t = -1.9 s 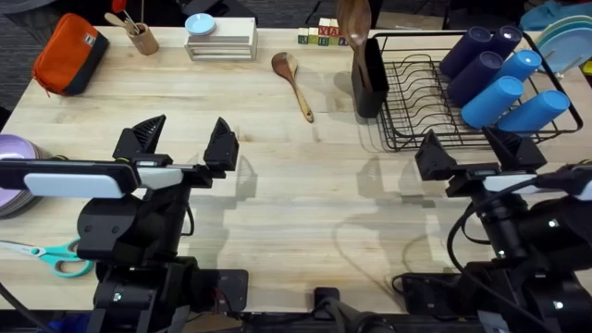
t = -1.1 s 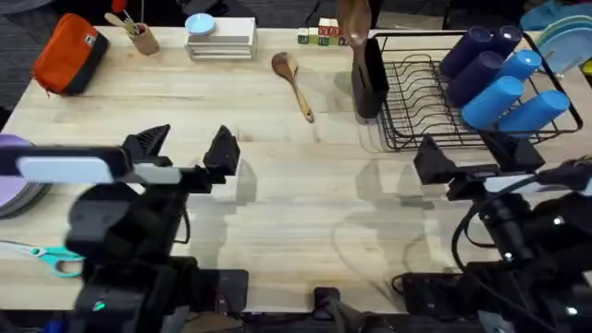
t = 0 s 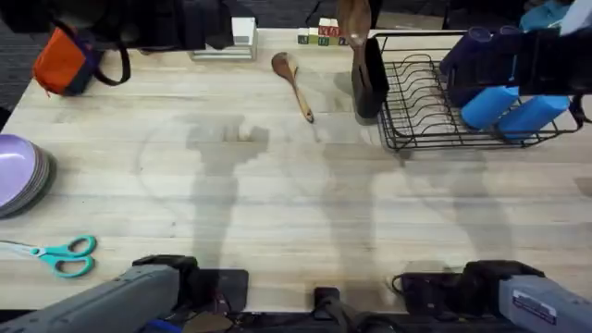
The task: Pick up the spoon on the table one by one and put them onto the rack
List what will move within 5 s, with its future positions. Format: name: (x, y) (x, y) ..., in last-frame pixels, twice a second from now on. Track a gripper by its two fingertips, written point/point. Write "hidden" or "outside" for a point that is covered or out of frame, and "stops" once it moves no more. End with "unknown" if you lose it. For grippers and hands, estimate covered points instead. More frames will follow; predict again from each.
wooden spoon: (292, 84) (292, 84) (292, 84) (292, 84) (292, 84) (292, 84) (291, 84) (289, 85) (287, 85) (285, 86) (277, 70)
robot's left gripper: (161, 45)/(217, 41) (185, 43)/(237, 33) (253, 46)/(296, 29) (264, 66)/(300, 46) (278, 84)/(311, 66) (274, 90)/(305, 75) (273, 93)/(297, 85) (283, 88)/(285, 87) (285, 86)/(285, 86) (285, 87)/(285, 87) (276, 73)/(276, 73)

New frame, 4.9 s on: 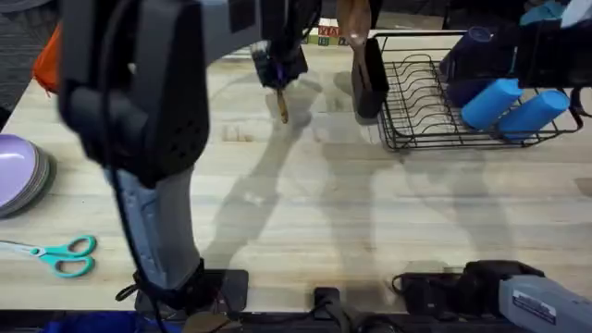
wooden spoon: (279, 79) (265, 36) (268, 32) (271, 29) (274, 25) (312, 27) hidden hidden hidden hidden (387, 34)
robot's left gripper: (278, 83)/(278, 83) (266, 29)/(266, 29) outside outside outside outside outside outside (390, 4)/(390, 4) (395, 12)/(395, 12) (389, 35)/(389, 35)
robot's right gripper: (454, 69)/(510, 69) (456, 67)/(514, 66) (476, 56)/(542, 49) (490, 52)/(562, 44) (490, 53)/(563, 43) (489, 56)/(561, 47) (486, 66)/(556, 57) (486, 67)/(556, 58) (486, 67)/(556, 58) (486, 67)/(556, 58) (478, 69)/(545, 61)

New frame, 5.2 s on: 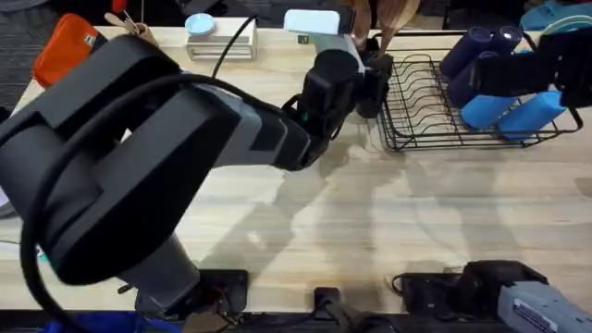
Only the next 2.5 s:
wooden spoon: (387, 38) (382, 42) (374, 43) (368, 43) (363, 42) (360, 42)
robot's left gripper: (382, 53)/(382, 53) (378, 59)/(383, 60) (373, 56)/(394, 59) (368, 38)/(399, 41) (308, 22)/(366, 31) (204, 41)/(267, 50)

